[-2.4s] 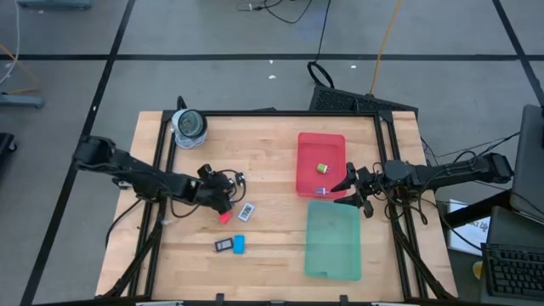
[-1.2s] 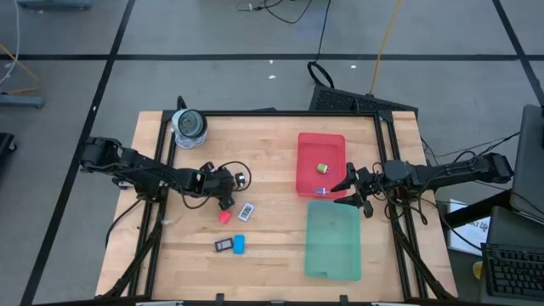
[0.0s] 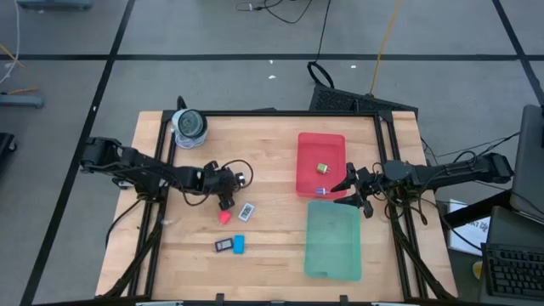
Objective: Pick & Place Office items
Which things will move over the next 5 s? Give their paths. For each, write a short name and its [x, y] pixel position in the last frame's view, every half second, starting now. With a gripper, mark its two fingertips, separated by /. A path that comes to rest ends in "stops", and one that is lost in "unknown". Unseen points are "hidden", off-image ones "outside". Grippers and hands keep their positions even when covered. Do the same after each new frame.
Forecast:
black plug adapter: hidden hidden hidden [253, 179] [266, 185] [276, 192] [278, 199] [279, 203] [279, 205] [282, 206] [294, 200]
robot's left gripper: [230, 179]/[234, 190] [230, 179]/[234, 188] [230, 176]/[233, 184] [244, 170]/[246, 178] [272, 180]/[274, 189] [280, 197]/[281, 205] [280, 200]/[281, 207] [280, 201]/[281, 208] [279, 204]/[280, 211] [278, 195]/[277, 204] [258, 182]/[255, 191]
robot's right gripper: [335, 200]/[331, 191] [335, 200]/[331, 191] [335, 200]/[331, 191] [333, 189]/[330, 180] [321, 185]/[320, 175] [298, 203]/[298, 191] [283, 207]/[282, 188] [280, 214]/[278, 198] [278, 212]/[276, 203] [281, 214]/[279, 204] [295, 203]/[294, 194]

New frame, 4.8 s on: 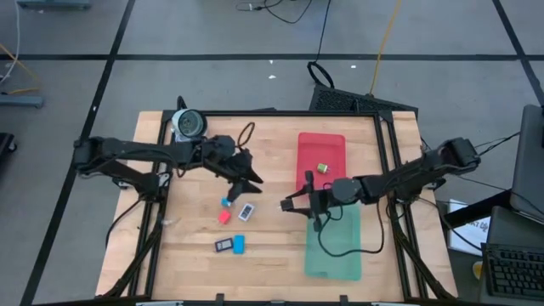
black plug adapter: [286, 205] [304, 193] [311, 185] [317, 177] [324, 169] [322, 166] [320, 163] [317, 162] [320, 155] [324, 151] [327, 150]
robot's left gripper: [262, 183]/[261, 192] [243, 177]/[241, 185] [220, 164]/[219, 174] stops
robot's right gripper: [287, 208]/[286, 199] [305, 197]/[305, 187] [317, 192]/[316, 183] [324, 180]/[325, 172] [325, 173]/[326, 165] [326, 166]/[327, 159] [319, 167]/[321, 160] [316, 165]/[319, 159] [318, 157]/[322, 152] [322, 153]/[327, 149] [326, 152]/[332, 148]

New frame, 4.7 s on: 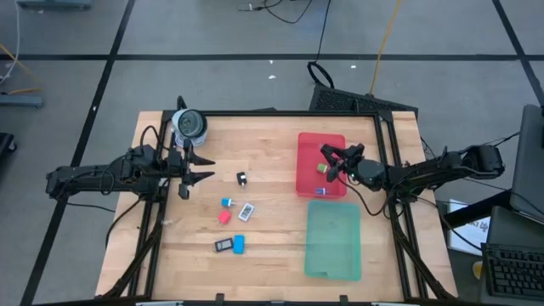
green plug adapter: [323, 168] [323, 168] [323, 168] [323, 168] [323, 168] [323, 168] [323, 168] [320, 178] [319, 184] stops
robot's right gripper: [324, 152]/[329, 148] [327, 153]/[332, 149] [327, 153]/[332, 149] [327, 153]/[332, 149] [327, 153]/[333, 149] [327, 153]/[333, 149] [327, 153]/[333, 149] [326, 154]/[333, 149] [325, 153]/[333, 148] [316, 168]/[318, 159] [323, 205]/[318, 195]

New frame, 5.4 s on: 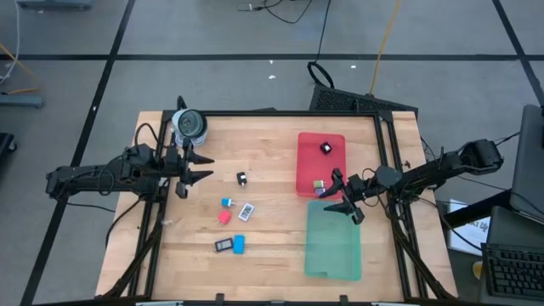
blue and white plug adapter: [227, 202] [227, 202] [227, 202] [227, 201] [230, 196] [229, 195] [229, 194] [228, 194] [228, 194] [229, 195] [236, 195]
robot's left gripper: [215, 162]/[214, 172] [220, 164]/[218, 171] [231, 203]/[230, 209] [227, 198]/[227, 203] [226, 193]/[228, 201] [228, 191]/[231, 203] [228, 186]/[232, 198] [228, 187]/[231, 199] stops

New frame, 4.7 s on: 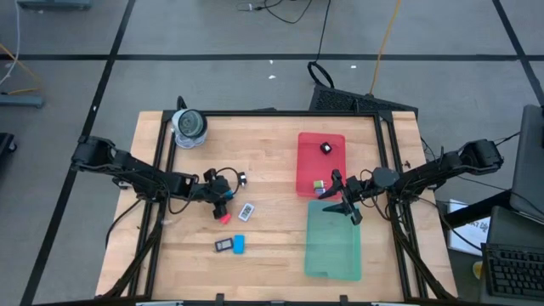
blue and white plug adapter: [229, 195] [241, 195] [255, 196] [270, 208] [281, 226] [281, 224] [283, 220] [284, 221] [284, 222] [290, 216] [301, 204]
robot's left gripper: [229, 191]/[231, 198] [236, 189]/[238, 197] [261, 193]/[262, 200] [275, 209]/[275, 215] [287, 226]/[286, 232] [285, 227]/[284, 233] [287, 221]/[287, 226] [287, 220]/[287, 226] [286, 219]/[286, 225] [284, 211]/[280, 220] [269, 195]/[263, 208]
robot's right gripper: [322, 209]/[318, 199] [322, 209]/[318, 199] [320, 205]/[317, 195] [308, 209]/[308, 196] [287, 227]/[286, 209] [288, 231]/[285, 215] [287, 231]/[284, 215] [282, 230]/[280, 218] [282, 226]/[281, 219] [285, 224]/[284, 217] [300, 209]/[300, 201]

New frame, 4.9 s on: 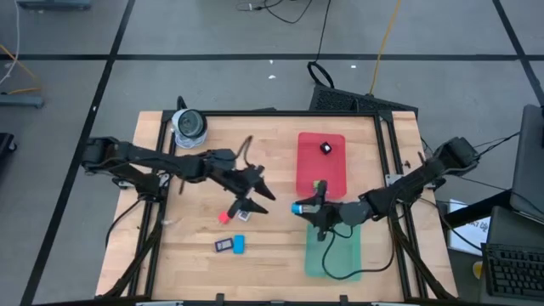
blue and white plug adapter: [297, 208] [319, 184] [328, 173] [331, 174] [332, 174] [335, 173] [337, 170] stops
robot's left gripper: [275, 200]/[268, 212] [245, 177]/[242, 191] [237, 172]/[237, 183] [237, 172]/[237, 183] [237, 173]/[237, 183] [237, 173]/[237, 183] [237, 172]/[237, 183] [236, 191]/[234, 202] [219, 209]/[224, 221] [220, 214]/[227, 224] [223, 210]/[226, 222]
robot's right gripper: [296, 211]/[296, 204] [316, 187]/[318, 180] [326, 175]/[330, 170] [328, 176]/[332, 171] [328, 176]/[332, 170] [327, 176]/[333, 167] [317, 182]/[321, 172] [316, 192]/[317, 181] stops

